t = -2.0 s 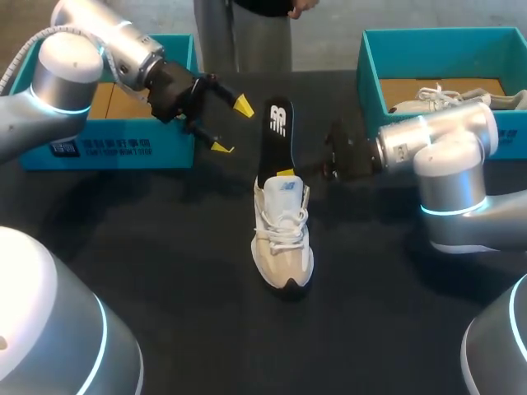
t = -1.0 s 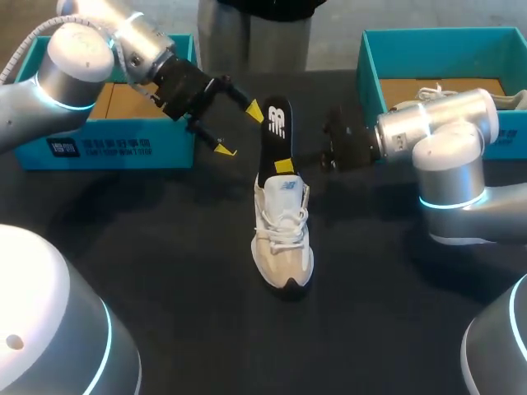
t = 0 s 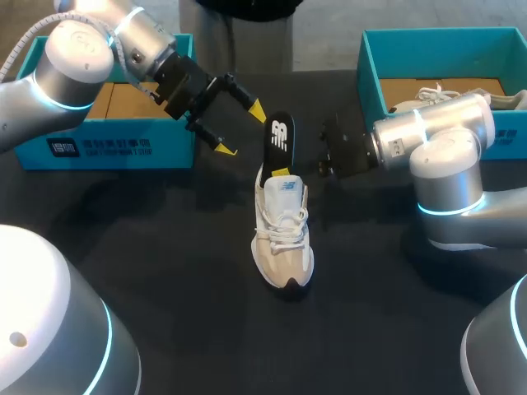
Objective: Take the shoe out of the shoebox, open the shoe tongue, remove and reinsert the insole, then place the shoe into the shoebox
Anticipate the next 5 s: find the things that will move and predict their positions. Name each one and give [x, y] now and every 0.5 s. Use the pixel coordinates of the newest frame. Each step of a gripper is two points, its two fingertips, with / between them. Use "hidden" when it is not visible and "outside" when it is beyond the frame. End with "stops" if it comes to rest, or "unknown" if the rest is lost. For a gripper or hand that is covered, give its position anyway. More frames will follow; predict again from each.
black insole with white logo: [280, 175] [279, 174] [279, 183] [279, 187] [279, 191] [279, 201] [280, 204] [280, 207] [281, 212] [282, 215] [283, 219]

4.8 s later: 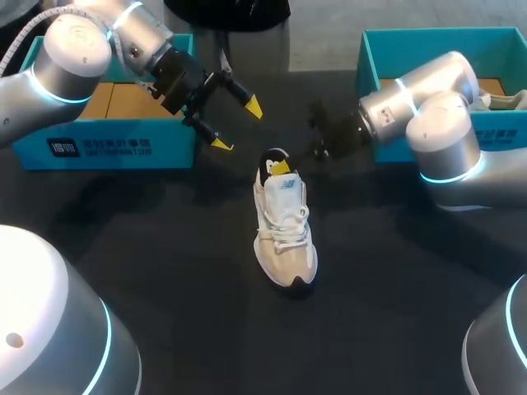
robot's right gripper: [273, 172]/[273, 172] [273, 184]/[273, 184] [269, 179]/[271, 178] [269, 173]/[273, 171] [275, 165]/[278, 163] [269, 164]/[269, 163] [267, 169]/[267, 168] [263, 163]/[267, 161] [266, 150]/[271, 147] [279, 148]/[279, 148] [283, 151]/[283, 151]

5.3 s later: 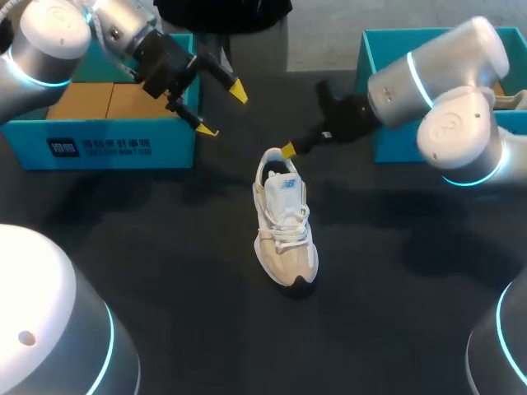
robot's left gripper: [243, 101]/[217, 131] [218, 79]/[192, 110] [198, 65]/[171, 96] [179, 55]/[150, 86] [166, 39]/[137, 71] [160, 33]/[131, 65] stops
robot's right gripper: [284, 155]/[284, 155] [280, 158]/[280, 158] [274, 158]/[274, 158] [272, 157]/[272, 157] [281, 168]/[281, 168] [279, 183]/[279, 183] [279, 193]/[279, 193] [281, 201]/[281, 201] [276, 188]/[276, 188] [280, 195]/[280, 195] [278, 181]/[278, 181]

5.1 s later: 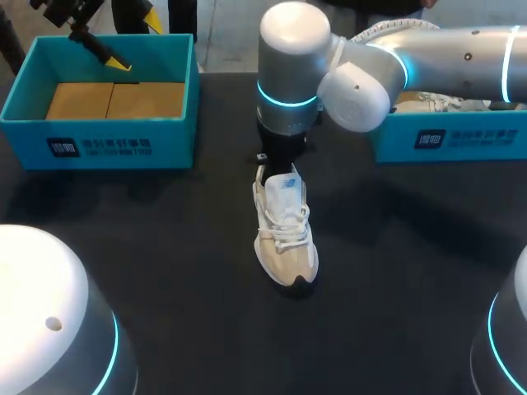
robot's right gripper: [278, 181]/[278, 181] [277, 185]/[277, 185] [275, 180]/[275, 180] [278, 189]/[278, 189] [282, 194]/[288, 193] [269, 195]/[300, 192] [259, 195]/[299, 191] [254, 186]/[296, 182] [261, 187]/[290, 184] [271, 195]/[292, 194] [278, 196]/[294, 195]

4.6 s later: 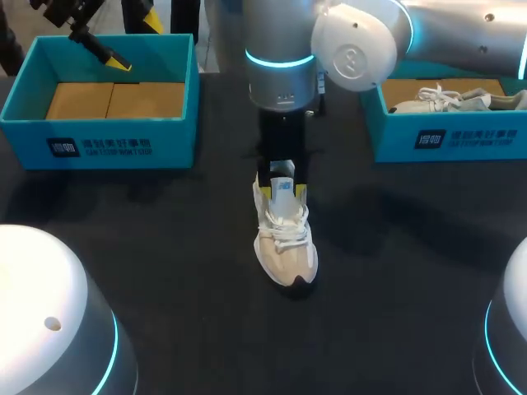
robot's right gripper: [271, 197]/[293, 195] [278, 195]/[294, 194] [279, 196]/[292, 195] [276, 190]/[291, 188] [273, 185]/[291, 183] [272, 179]/[288, 170] [269, 182]/[283, 159] [264, 186]/[277, 152] [268, 185]/[278, 151] [281, 167]/[283, 134] [279, 169]/[278, 137]

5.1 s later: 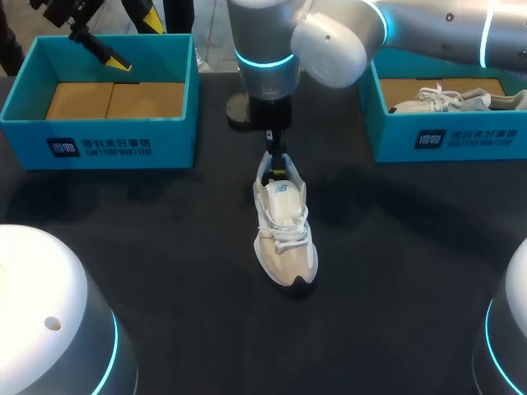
white and beige sneaker: [285, 222] [285, 222] [285, 222] [283, 218] [280, 203] [282, 183] [286, 168] [290, 159] [293, 154] [313, 141] [363, 110]
black insole with white logo: [283, 225] [283, 225] [283, 225] [282, 221] [280, 206] [282, 187] [286, 172] [290, 163] [293, 157] [313, 144] [363, 113]
robot's right gripper: [280, 171]/[278, 139] [282, 174]/[278, 146] [279, 172]/[277, 152] [278, 170]/[278, 162] [282, 159]/[282, 154] [286, 134]/[286, 129] [292, 111]/[292, 106] [293, 99]/[293, 94] [293, 99]/[293, 94] [311, 88]/[311, 83] [362, 56]/[361, 51]

